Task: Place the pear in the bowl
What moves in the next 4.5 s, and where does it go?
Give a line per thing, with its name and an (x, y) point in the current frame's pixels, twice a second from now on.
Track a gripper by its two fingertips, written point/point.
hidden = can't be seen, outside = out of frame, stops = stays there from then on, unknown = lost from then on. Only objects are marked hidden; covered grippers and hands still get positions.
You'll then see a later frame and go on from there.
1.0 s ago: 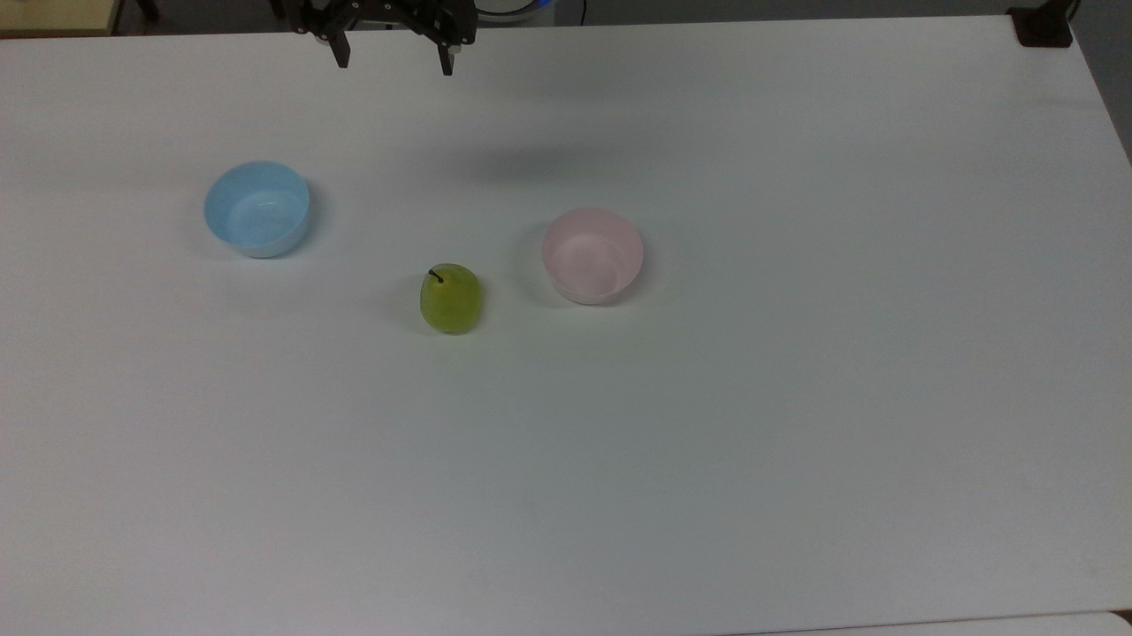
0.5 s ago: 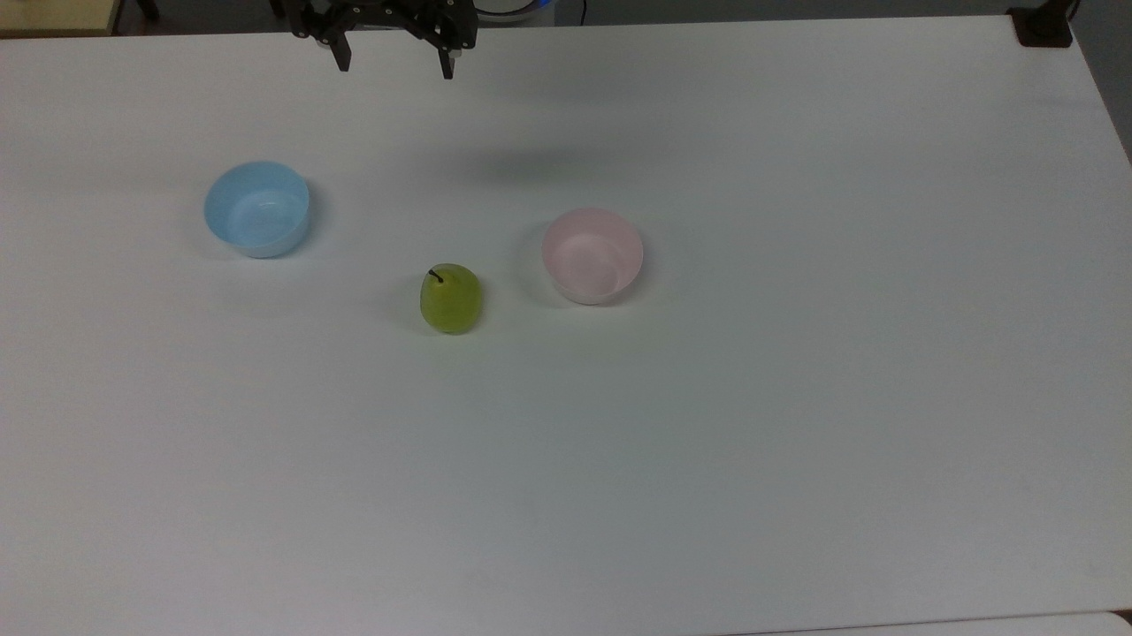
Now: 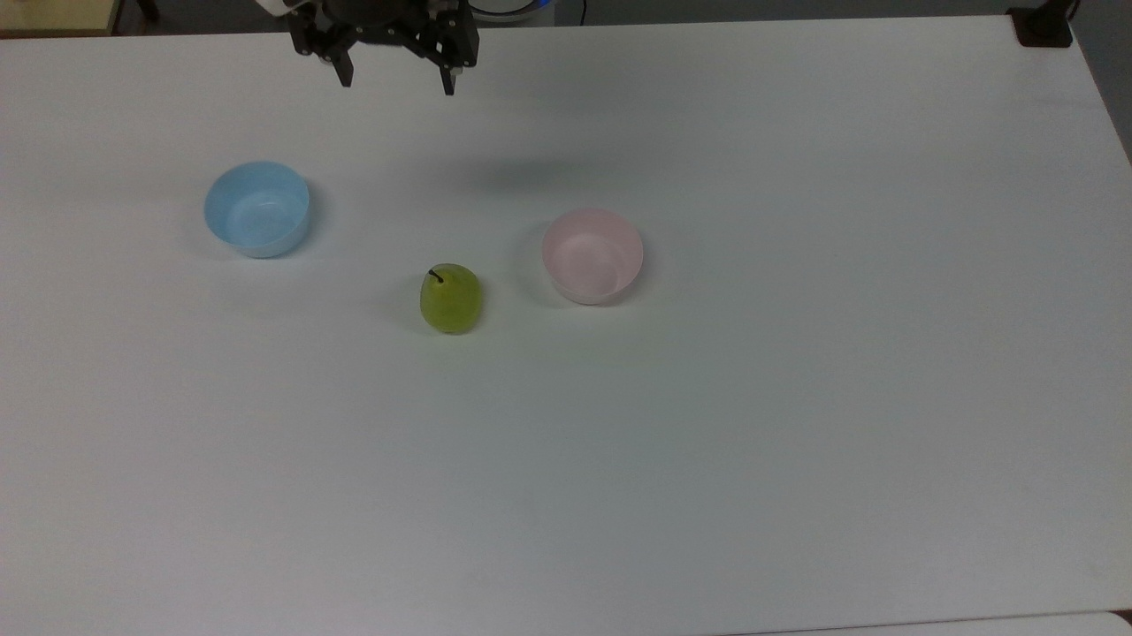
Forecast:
green pear: (451, 299) (451, 299) (451, 299) (442, 298) (443, 284) (504, 254) (565, 252) (592, 258) stops
gripper: (357, 81)/(447, 89) (371, 200)/(456, 205) (407, 277)/(485, 278) (419, 288)/(463, 288) (405, 265)/(453, 265) (497, 240)/(545, 236) (570, 236)/(615, 230) (575, 253)/(618, 246) (542, 222)/(622, 213) (357, 101)/(450, 110)

